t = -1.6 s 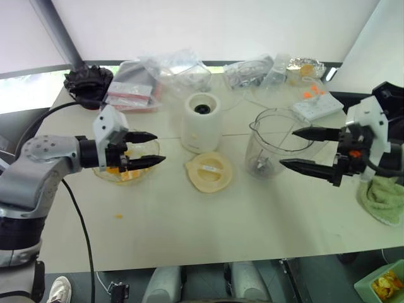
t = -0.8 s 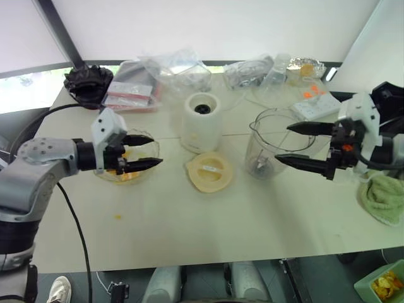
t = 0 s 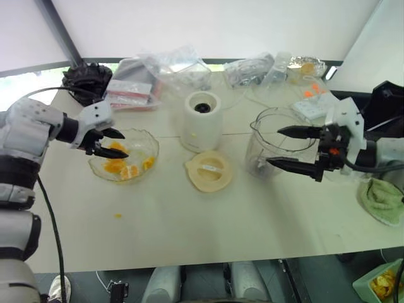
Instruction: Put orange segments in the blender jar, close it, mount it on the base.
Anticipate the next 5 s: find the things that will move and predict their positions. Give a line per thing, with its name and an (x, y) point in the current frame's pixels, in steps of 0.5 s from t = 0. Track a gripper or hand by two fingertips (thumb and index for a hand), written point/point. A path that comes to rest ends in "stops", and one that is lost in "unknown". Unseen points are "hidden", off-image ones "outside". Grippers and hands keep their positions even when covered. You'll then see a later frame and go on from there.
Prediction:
peeled orange segment: (129, 172) (129, 172) (129, 172) (129, 172) (129, 172) (131, 171) (134, 169) (138, 167) (142, 162) (142, 160) (142, 157)
left gripper: (129, 156)/(126, 138) (133, 163)/(128, 147) (138, 169)/(131, 157) (136, 172)/(130, 161) (133, 176)/(127, 165) (132, 176)/(127, 165) (135, 175)/(131, 164) (137, 173)/(134, 162) (139, 167)/(137, 157) (141, 165)/(139, 156) (142, 162)/(140, 155)
right gripper: (265, 159)/(276, 131) (259, 164)/(271, 136) (254, 169)/(265, 140) (252, 167)/(263, 138) (251, 165)/(263, 137) (250, 165)/(263, 136) (250, 163)/(262, 135) (249, 162)/(262, 133) (249, 160)/(262, 132) stops
human hand: outside outside outside outside (386, 121)/(389, 124) outside outside (384, 135)/(389, 136) stops

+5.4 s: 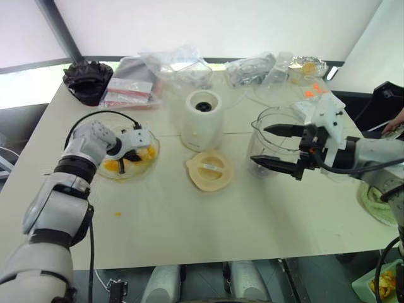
peeled orange segment: (141, 154) (138, 130) (196, 116) (255, 123) (275, 150) (261, 165) (261, 165) (260, 165) stops
left gripper: (141, 159)/(140, 153) (145, 133)/(142, 129) (204, 121)/(200, 112) (261, 130)/(257, 115) (296, 134)/(292, 109) (283, 114)/(273, 85) (254, 139)/(246, 112) (225, 164)/(218, 138) (208, 179)/(202, 154) (209, 177)/(203, 151) (207, 174)/(201, 148)
right gripper: (250, 157)/(263, 129) (249, 157)/(263, 128) (261, 163)/(281, 138) (276, 171)/(303, 149) (286, 176)/(317, 156) (287, 178)/(318, 157) (321, 179)/(342, 167) (356, 179)/(366, 178) (377, 178)/(381, 182) (373, 174)/(378, 179) (372, 167)/(376, 173)

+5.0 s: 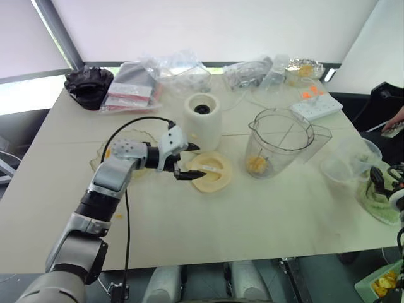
translucent plastic measuring cup: (352, 160) (350, 157) (348, 157) (345, 160) (343, 159) (340, 158) (340, 158) (344, 157) stops
left gripper: (207, 174)/(201, 148) (207, 171)/(201, 145) (207, 170)/(201, 144) (210, 170)/(205, 145) stops
right gripper: (372, 167)/(376, 173) (367, 165)/(371, 172) (363, 167)/(368, 173) (357, 175)/(363, 180) (364, 179)/(369, 182) (355, 177)/(360, 181) (353, 176)/(359, 181) (360, 178)/(365, 182) (358, 184)/(364, 188) (355, 174)/(361, 178) (359, 170)/(364, 175)

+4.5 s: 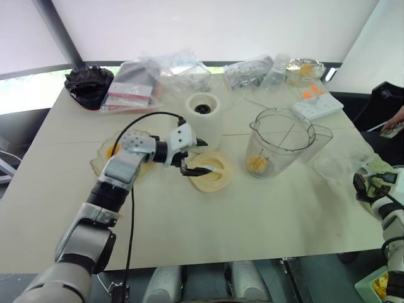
translucent plastic measuring cup: (344, 157) (344, 157) (345, 158) (347, 161) (347, 160) (347, 158) (353, 148) (365, 112) (362, 85) (342, 92) (325, 102)
left gripper: (213, 170)/(208, 145) (213, 170)/(208, 144) (213, 170)/(208, 144) (213, 170)/(208, 144) (213, 169)/(208, 143) (212, 169)/(207, 143) (213, 169)/(208, 143) (217, 169)/(211, 143) (221, 169)/(214, 143) stops
right gripper: (355, 174)/(361, 178) (359, 170)/(364, 175) (363, 167)/(367, 173) (370, 169)/(373, 173) (364, 169)/(367, 172) (356, 169)/(361, 170) (363, 158)/(368, 159) (380, 125)/(384, 126) (385, 94)/(389, 92) (375, 87)/(379, 77) (355, 79)/(359, 69)

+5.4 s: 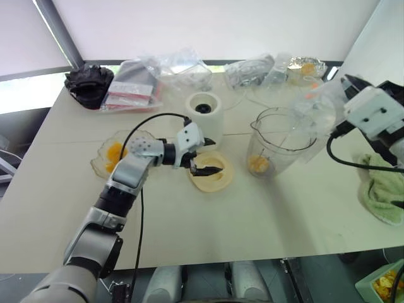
peeled orange segment: (257, 164) (257, 164) (257, 164) (257, 164) (257, 164) (257, 164) (257, 164) (264, 167) stops
clear blender jar: (281, 143) (281, 143) (281, 143) (281, 143) (281, 143) (281, 143) (281, 143) (290, 145) stops
beige blender lid: (210, 172) (210, 172) (210, 172) (210, 172) (210, 172) (210, 172) (210, 172) (215, 173) stops
translucent plastic measuring cup: (319, 109) (331, 104) (368, 97) (360, 139) (354, 157) (346, 160) (345, 161) (353, 166) stops
green towel: (382, 188) (382, 188) (382, 188) (382, 188) (382, 188) (382, 188) (382, 188) (389, 194) (394, 198) stops
left gripper: (223, 169)/(217, 143) (223, 169)/(217, 143) (223, 169)/(216, 143) (221, 169)/(214, 143) (221, 170)/(215, 143) (219, 171)/(214, 144) (219, 172)/(214, 145) (213, 170)/(212, 144) (220, 174)/(222, 157) (220, 178)/(222, 163) (220, 177)/(221, 165)
right gripper: (342, 81)/(345, 74) (355, 85)/(358, 81) (384, 108)/(388, 109) (374, 148)/(378, 150) (366, 168)/(371, 170) (356, 174)/(361, 176) (355, 182)/(360, 185) (319, 193)/(343, 195) (287, 202)/(313, 198) (280, 196)/(307, 189) (285, 187)/(314, 179)
human hand: outside outside (384, 131)/(389, 133) (383, 130)/(388, 132) (381, 129)/(387, 132) (380, 129)/(385, 131) (383, 130)/(388, 133) (394, 136)/(398, 138) (399, 140)/(403, 142) (396, 139)/(400, 141) (394, 139)/(399, 141)

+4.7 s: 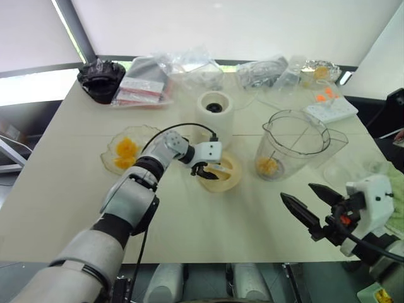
peeled orange segment: (266, 165) (266, 165) (266, 165) (266, 165) (266, 165) (261, 163) (262, 162) (261, 159) (249, 165) (234, 173) (218, 181)
clear blender jar: (292, 145) (292, 145) (292, 145) (292, 145) (292, 145) (285, 142) (286, 142) (285, 140) (271, 146) (253, 154) (235, 162)
beige blender lid: (218, 172) (217, 174) (216, 170) (217, 148) (218, 136) (218, 131) (217, 131) (214, 128) (219, 125) (228, 132) (236, 138)
translucent plastic measuring cup: (355, 167) (355, 167) (355, 167) (355, 167) (355, 167) (350, 162) (349, 162) (345, 160) (344, 160) stops
green towel: (393, 196) (393, 196) (393, 196) (393, 196) (393, 196) (386, 189) (385, 189) (383, 187) stops
left gripper: (219, 179)/(221, 164) (221, 177)/(221, 166) (222, 170)/(220, 162) (223, 148)/(220, 140) (226, 137)/(222, 127) (227, 132)/(223, 121) (225, 131)/(221, 121) (222, 128)/(219, 117) (228, 127)/(225, 115) (235, 134)/(234, 122) (243, 141)/(243, 128)
right gripper: (280, 193)/(308, 184) (288, 184)/(319, 176) (296, 175)/(325, 171) (308, 165)/(314, 171) (311, 160)/(317, 166) (309, 153)/(314, 158) (307, 149)/(312, 152) (310, 143)/(314, 144) (296, 148)/(300, 148) (278, 154)/(283, 154) (261, 160)/(265, 160)
human hand: (395, 139)/(400, 141) (393, 139)/(398, 141) (391, 138)/(396, 140) (391, 138)/(396, 140) (391, 136)/(396, 139) (384, 132)/(389, 134) (384, 132)/(389, 134) (382, 129)/(387, 132) (381, 129)/(386, 131) stops

